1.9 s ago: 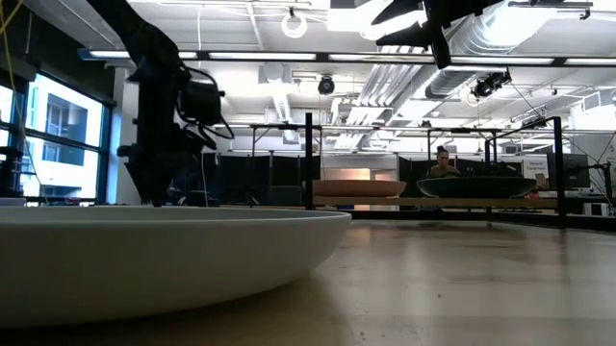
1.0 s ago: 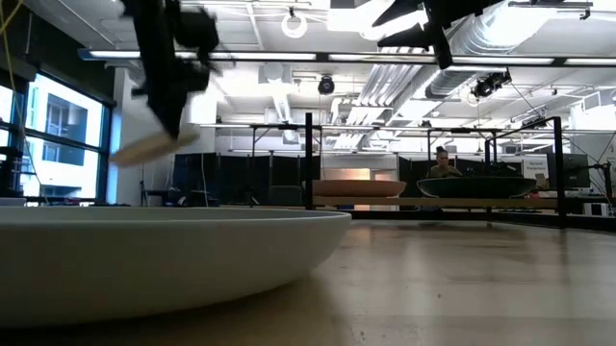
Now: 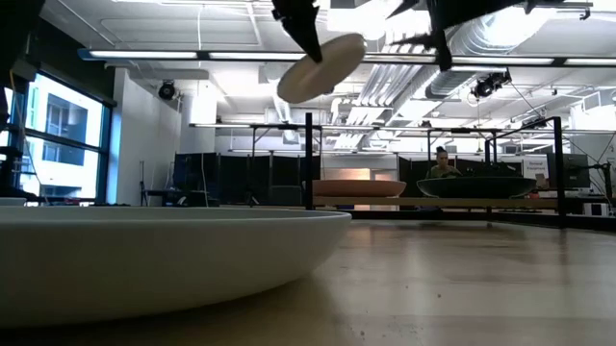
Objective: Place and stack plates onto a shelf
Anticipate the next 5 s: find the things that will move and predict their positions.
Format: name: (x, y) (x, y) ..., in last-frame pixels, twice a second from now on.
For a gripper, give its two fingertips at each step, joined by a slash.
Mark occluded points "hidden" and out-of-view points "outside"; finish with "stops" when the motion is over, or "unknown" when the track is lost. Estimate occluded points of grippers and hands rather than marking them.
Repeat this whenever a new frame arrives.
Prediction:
small peach plate: (321, 68) (332, 78) (341, 88) (337, 84) (335, 79) (335, 74) (338, 64) (350, 70) (374, 114) (369, 142) (363, 169)
robot's left gripper: (317, 61)/(317, 61) (332, 74)/(332, 74) (337, 81)/(337, 81) (337, 81)/(337, 81) (338, 77)/(338, 77) (334, 74)/(335, 75) (345, 27)/(348, 26) outside outside outside outside
robot's right gripper: (380, 25)/(385, 43) (379, 38)/(389, 66) (372, 55)/(382, 77) (376, 64)/(379, 70) (376, 64)/(379, 70) (377, 65)/(380, 71) (377, 66)/(380, 72) (386, 80)/(387, 82) (416, 118)/(417, 119) (403, 163)/(404, 163) (397, 178)/(397, 178)

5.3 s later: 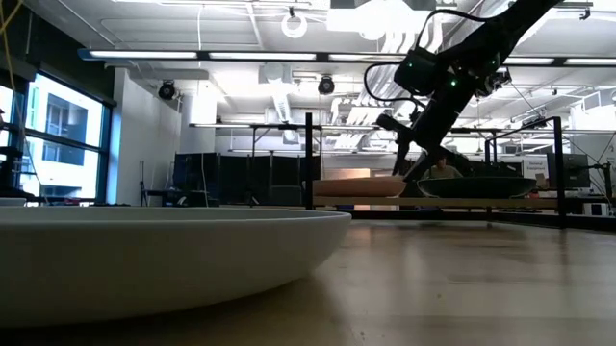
large blue plate: (8, 204) (8, 204) (8, 204) (8, 204) (8, 204) (8, 204) (8, 204) (11, 188) (90, 147) (189, 100) (255, 65)
large white plate: (111, 263) (111, 263) (111, 263) (111, 263) (111, 263) (111, 263) (111, 263) (208, 265) (234, 265) stops
robot's left gripper: outside outside outside (217, 5)/outside (4, 163)/outside (13, 191)/outside outside outside (83, 104)/(83, 104) (183, 97)/(183, 97) (236, 98)/(236, 98)
robot's right gripper: (393, 177)/(401, 181) (404, 132)/(420, 143) (396, 54)/(408, 74) (384, 21)/(393, 44) (384, 20)/(393, 44) (385, 25)/(395, 48) (386, 28)/(396, 51) (387, 29)/(397, 53) (386, 24)/(395, 49) (351, 26)/(362, 61) (337, 75)/(357, 109)

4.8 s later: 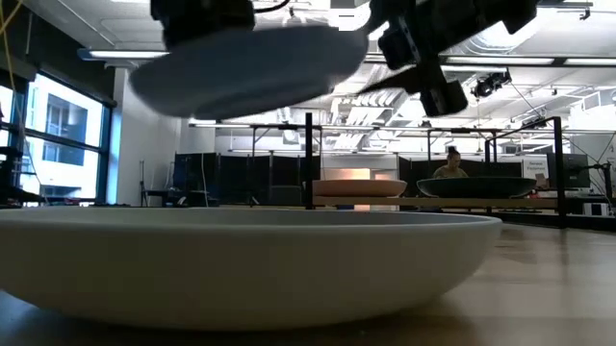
large blue plate: (248, 72) (264, 55) (281, 38) (338, 59) (403, 95) (438, 124) (467, 142) (478, 149) (479, 155) (475, 176) (474, 181)
robot's left gripper: (226, 101)/(226, 101) (240, 97)/(240, 97) (252, 90)/(253, 87) (241, 45)/(243, 37) outside outside outside outside stops
robot's right gripper: (340, 54)/(357, 89) (335, 73)/(352, 105) (344, 90)/(346, 93) (360, 95)/(361, 95) (445, 98)/(445, 98) (481, 126)/(482, 126) (510, 129)/(510, 129) (522, 129)/(523, 129) (519, 135)/(528, 136) (516, 134)/(537, 137) (447, 103)/(462, 112)

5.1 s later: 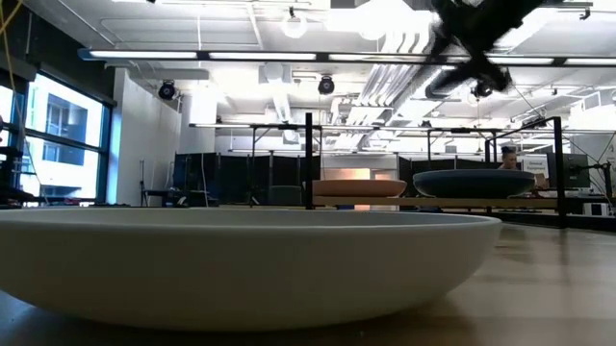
small pale green plate: hidden hidden hidden hidden hidden hidden hidden (303, 12) (359, 12) (402, 62) (389, 132)
robot's left gripper: outside outside outside (214, 145)/(215, 142) (220, 203)/(214, 206) (211, 213)/(211, 214) (161, 139)/(161, 139) outside outside (401, 47)/(401, 47) (391, 133)/(391, 133)
robot's right gripper: (417, 83)/(429, 95) outside/(365, 7) outside/(365, 6) outside/(366, 10) outside/(366, 13) outside/(366, 15) outside/(366, 16) outside/(368, 13) outside outside outside

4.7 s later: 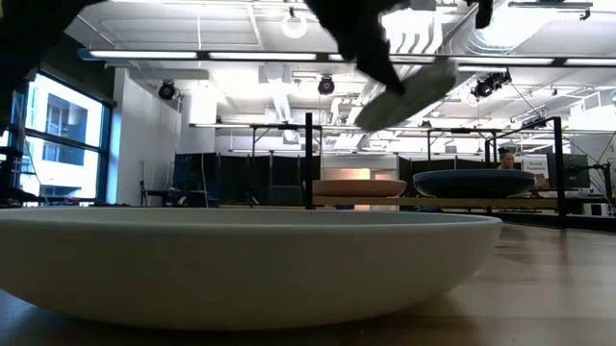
small pale green plate: (406, 96) (378, 157) (358, 166) (359, 178) stops
robot's left gripper: (401, 91)/(401, 91) (383, 153)/(383, 153) (367, 162)/(368, 162) (366, 159)/(369, 161) (372, 34)/(378, 24) outside outside outside stops
robot's right gripper: outside outside outside/(429, 2) outside/(429, 2) outside/(429, 1) outside/(429, 6) outside/(427, 3) outside/(427, 2) outside (391, 77)/(405, 109) (369, 145)/(388, 170)

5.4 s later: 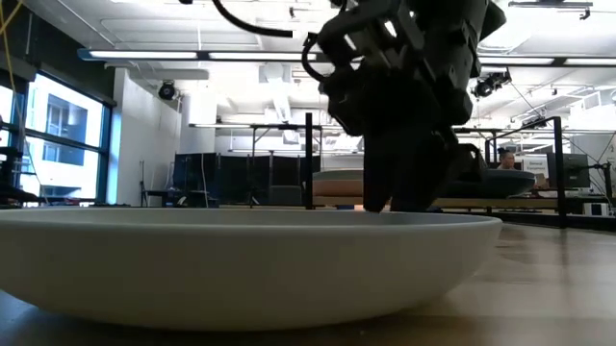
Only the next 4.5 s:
large white plate: (236, 265) (282, 258) (327, 250) (368, 214) (409, 179) (449, 143) (460, 149) (470, 155) (474, 164) (475, 174)
robot's right gripper: (374, 207)/(394, 224) (379, 223)/(386, 228) (392, 189)/(392, 189) (452, 122)/(452, 122) (487, 130)/(487, 130) (510, 136)/(510, 136) (519, 142)/(519, 142) (525, 144)/(525, 144) (524, 145)/(532, 148) (515, 132)/(536, 140)

